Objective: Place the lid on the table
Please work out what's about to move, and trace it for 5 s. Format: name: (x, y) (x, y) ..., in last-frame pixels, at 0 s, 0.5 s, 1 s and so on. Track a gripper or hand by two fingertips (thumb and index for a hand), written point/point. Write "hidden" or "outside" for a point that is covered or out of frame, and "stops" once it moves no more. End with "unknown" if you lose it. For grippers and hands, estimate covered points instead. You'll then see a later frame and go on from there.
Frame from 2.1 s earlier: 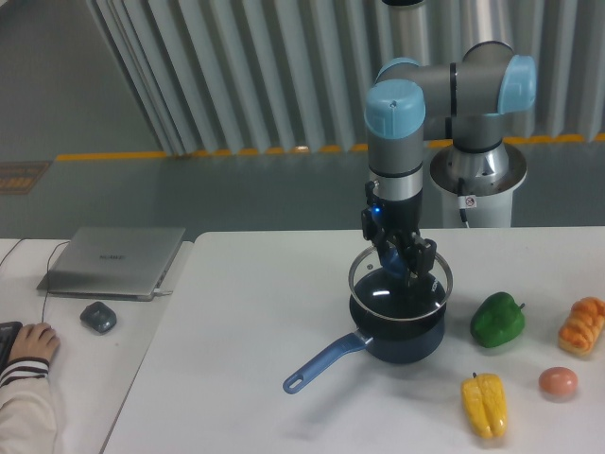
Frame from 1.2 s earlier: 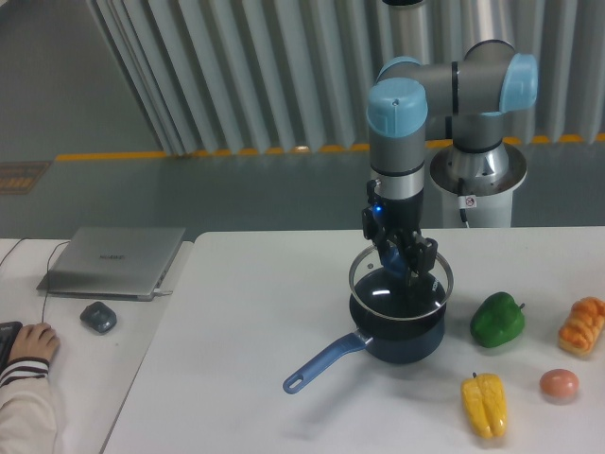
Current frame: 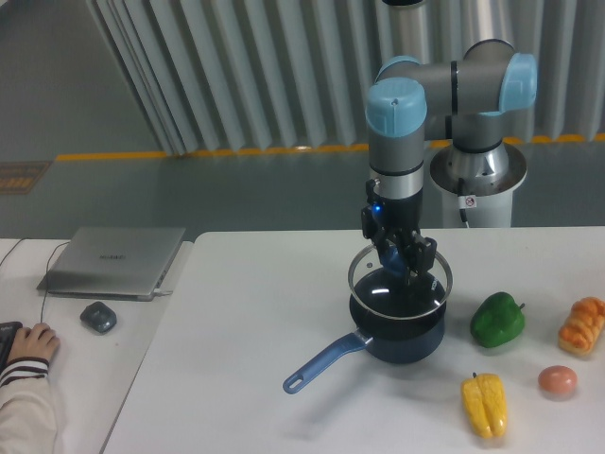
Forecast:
glass lid with blue knob: (400, 280) (408, 280) (418, 261) (437, 251) (455, 248) (470, 248) (470, 249) (461, 250) (462, 248) (471, 242) (469, 239)
human hand, striped white sleeve on the left: (15, 340)/(24, 327) (15, 340)/(25, 326) (15, 340)/(25, 326) (15, 340)/(25, 325) (9, 355)/(16, 341) (0, 383)/(1, 372) outside outside outside outside outside
human hand, black sleeve on the right: outside outside outside outside outside outside outside outside (252, 406)/(268, 412) (278, 388)/(293, 401) (257, 416)/(270, 426)
gripper: (408, 282)/(388, 268) (422, 282)/(398, 269) (421, 265)/(408, 246) (431, 258)/(423, 237) (460, 249)/(456, 229) (466, 253)/(463, 235) (464, 256)/(462, 238) (458, 257)/(459, 239) (458, 256)/(459, 239) (466, 251)/(469, 233) (469, 245)/(472, 227)

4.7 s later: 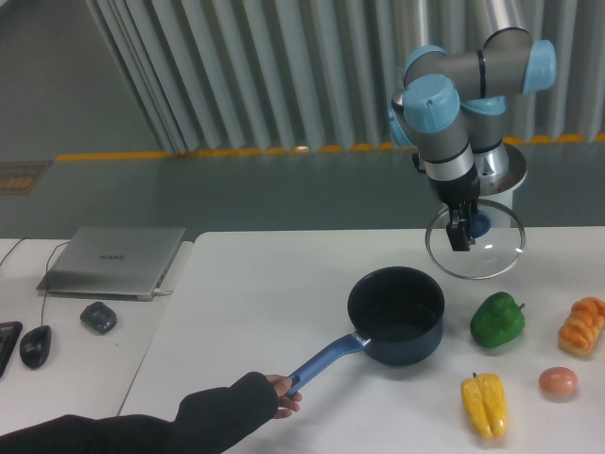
glass lid with blue knob: (475, 238) (465, 240) (453, 253) (453, 261) (450, 266) (447, 268) (450, 270) (449, 274) (437, 275) (415, 282) (414, 285)
dark blue saucepan: (388, 323) (381, 329) (381, 329) (381, 329) (378, 330) (375, 333) (371, 337) (364, 345) (361, 347) (352, 354) (347, 359)
human hand, black sleeve on the right: (290, 381)/(301, 396) (230, 445)/(246, 450) outside outside outside outside (287, 404)/(298, 418) outside outside outside outside
gripper: (472, 246)/(474, 228) (459, 248)/(463, 230) (445, 264)/(447, 246) (450, 269)/(452, 252) (445, 278)/(446, 260) (439, 277)/(440, 260) (447, 280)/(448, 263) (447, 284)/(446, 267) (431, 284)/(431, 267) (409, 292)/(407, 275) (407, 295)/(405, 279)

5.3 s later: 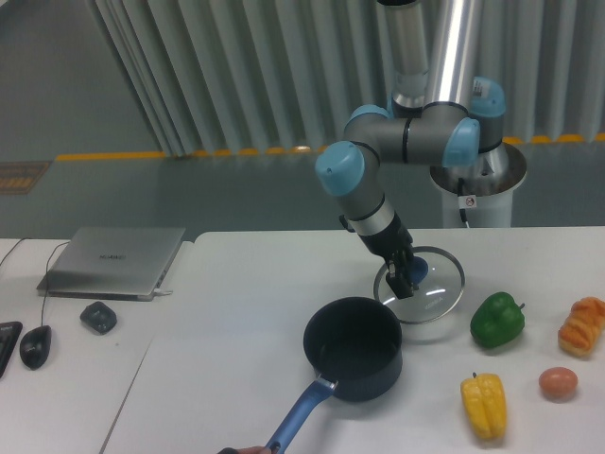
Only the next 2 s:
glass lid with blue knob: (419, 285) (415, 288) (406, 291) (406, 299) (407, 303)
dark blue saucepan: (346, 359) (338, 371) stops
gripper: (418, 293)/(417, 277) (412, 296)/(411, 280) (402, 300)/(402, 283) (404, 305)/(402, 281) (404, 308)/(402, 274)

